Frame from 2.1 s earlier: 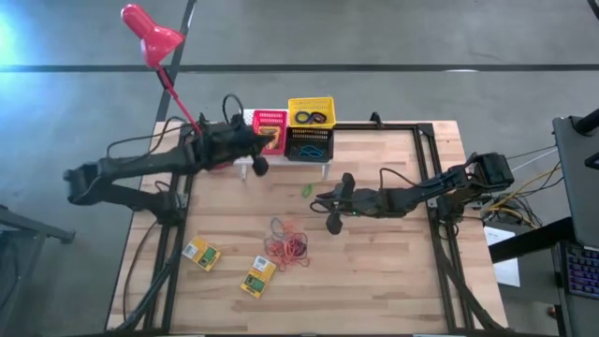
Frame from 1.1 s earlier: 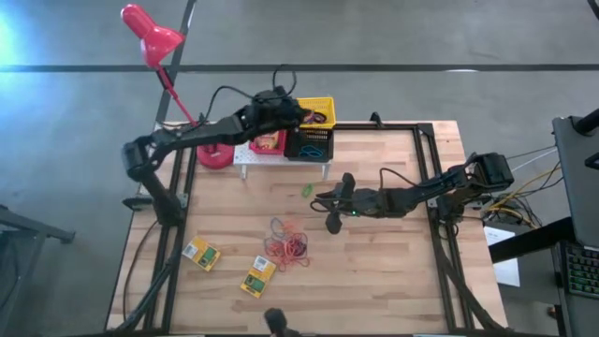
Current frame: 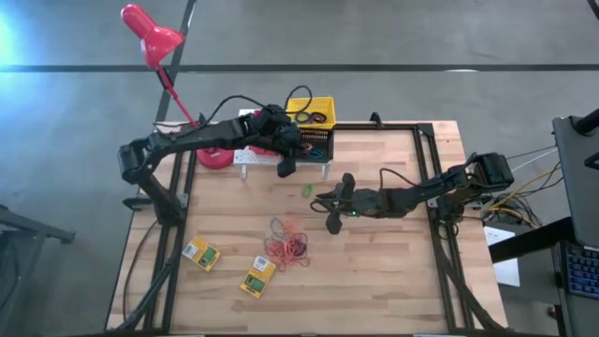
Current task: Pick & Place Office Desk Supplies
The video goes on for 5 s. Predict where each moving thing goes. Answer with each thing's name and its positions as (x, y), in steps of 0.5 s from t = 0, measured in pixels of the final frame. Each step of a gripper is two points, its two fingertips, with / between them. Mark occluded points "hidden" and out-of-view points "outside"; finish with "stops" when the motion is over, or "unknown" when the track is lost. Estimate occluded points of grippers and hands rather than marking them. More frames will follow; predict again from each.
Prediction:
orange rubber band: (307, 149) (302, 143) (300, 140) (297, 142) hidden hidden hidden hidden (298, 154) stops
robot's left gripper: (304, 151)/(304, 155) (300, 142)/(302, 153) (299, 140)/(302, 157) (294, 142)/(298, 162) (295, 144)/(295, 167) (296, 146)/(296, 168) (290, 136)/(293, 159) (273, 157)/(278, 180) (260, 187)/(267, 205) stops
robot's right gripper: (315, 200)/(316, 197) (315, 203)/(317, 197) (313, 202)/(316, 193) (308, 182)/(313, 174) (307, 152)/(312, 144) (300, 145)/(303, 140) (310, 155)/(312, 150) (316, 205)/(316, 200) (303, 210)/(306, 202) (304, 198)/(307, 191) (304, 209)/(304, 208)

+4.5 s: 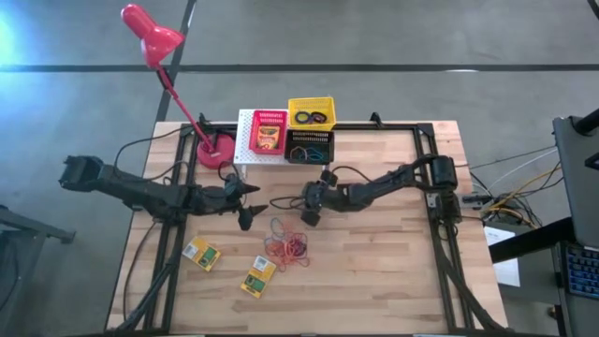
green hair tie: hidden hidden hidden (302, 148) (301, 118) stops
robot's left gripper: (260, 189)/(268, 206) (259, 190)/(267, 207) (259, 190)/(266, 207) (260, 189)/(268, 206) (263, 185)/(270, 201) (261, 182)/(270, 199) (261, 183)/(270, 199) (262, 185)/(269, 202) (263, 209)/(266, 228) (273, 223)/(279, 237) (283, 219)/(288, 231)
robot's right gripper: (304, 198)/(307, 191) (304, 209)/(304, 208) (307, 209)/(307, 209) (309, 141)/(309, 141) (307, 124)/(308, 123) (301, 122)/(303, 118) (301, 121)/(306, 112) (323, 185)/(325, 177) (344, 239)/(343, 232) (330, 226)/(331, 220) (320, 230)/(321, 225)

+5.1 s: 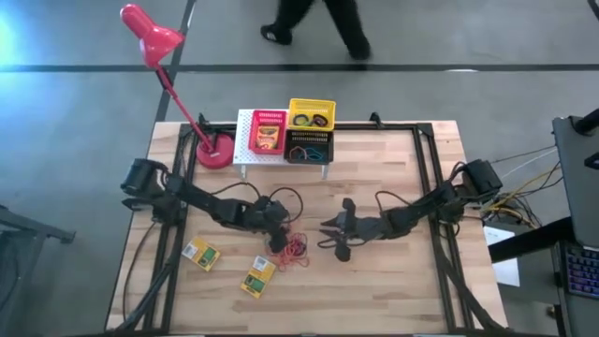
orange rubber band: (289, 227) (289, 227) (289, 227) (289, 226) (288, 217) (296, 201) (309, 163) (314, 146) (313, 145) (306, 150) (302, 152)
robot's left gripper: (283, 219)/(288, 230) (285, 222)/(286, 226) (286, 223)/(286, 224) (285, 225)/(285, 226) (286, 208)/(287, 209) (294, 198)/(294, 199) (300, 159)/(300, 159) (303, 142)/(303, 142) (301, 139)/(301, 140) (301, 139)/(303, 150) (288, 143)/(291, 160)

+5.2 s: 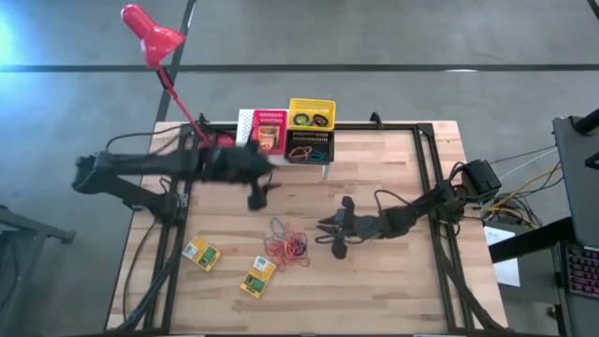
yellow crayon box: (258, 276) (258, 276) (258, 276) (258, 276) (258, 276) (259, 277) (261, 279) (263, 281) (273, 277) (288, 270) (303, 263)
robot's left gripper: (278, 168)/(280, 184) (256, 239)/(259, 254) (247, 291)/(245, 307) (246, 281)/(244, 294) (246, 283)/(246, 287) (248, 286)/(248, 288) (251, 291)/(251, 291) (253, 281)/(253, 282) (255, 276)/(256, 277) (249, 255)/(250, 273) (268, 257)/(267, 273)
robot's right gripper: (317, 226)/(318, 222) (304, 238)/(305, 231) (301, 261)/(300, 251) (305, 266)/(305, 257) (305, 267)/(306, 259) (305, 267)/(306, 259) (301, 277)/(300, 265) (273, 284)/(272, 270) (273, 280)/(273, 278) (281, 275)/(281, 273) (301, 268)/(301, 265)

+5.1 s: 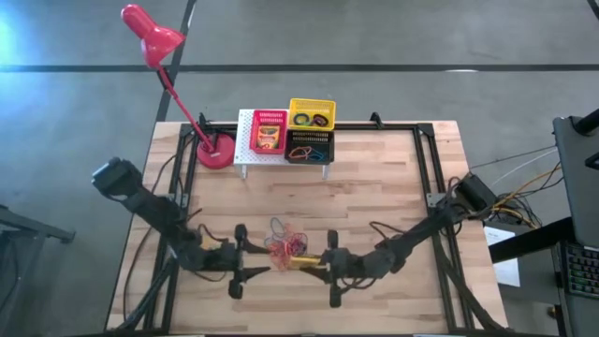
yellow crayon box: (306, 261) (305, 262) (304, 263) (301, 261) (289, 226) (276, 139) (272, 125) (271, 128) (270, 131) stops
robot's left gripper: (272, 254)/(271, 270) (291, 262)/(288, 282) (299, 266)/(298, 275) (298, 269)/(298, 271) (289, 225)/(289, 228) (273, 132)/(274, 134) (269, 124)/(271, 125) (268, 126)/(271, 127) (263, 128)/(267, 130) (262, 127)/(270, 131) (259, 119)/(270, 127)
robot's right gripper: (301, 269)/(301, 266) (299, 270)/(299, 267) (299, 270)/(299, 268) (302, 270)/(302, 263) (319, 251)/(322, 243) (319, 242)/(321, 236) (317, 233)/(318, 228) stops

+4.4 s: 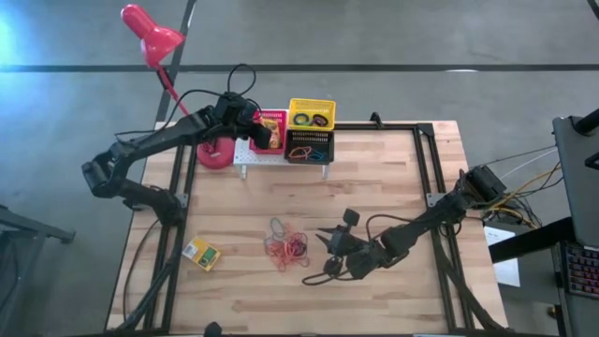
purple hair tie: (296, 248) (296, 248) (296, 248) (296, 248) (296, 248) (299, 249) (313, 252) (327, 255) (331, 241) (333, 229) (349, 266)
pink rubber band: (298, 242) (298, 242) (298, 242) (298, 242) (298, 242) (300, 243) (309, 251) (319, 259) (326, 255) (329, 246) (329, 246)
robot's left gripper: (263, 128)/(270, 131) (258, 117)/(269, 124) (273, 168)/(281, 182) (265, 219)/(270, 232) (260, 220)/(265, 229) stops
robot's right gripper: (317, 233)/(318, 229) (317, 233)/(318, 229) (315, 240)/(316, 236) (307, 240)/(309, 232) (302, 242)/(301, 233) (300, 248)/(300, 244) (315, 243)/(315, 243) (344, 247)/(344, 246) (332, 227)/(332, 227) (339, 239)/(339, 239) (358, 271)/(358, 271)

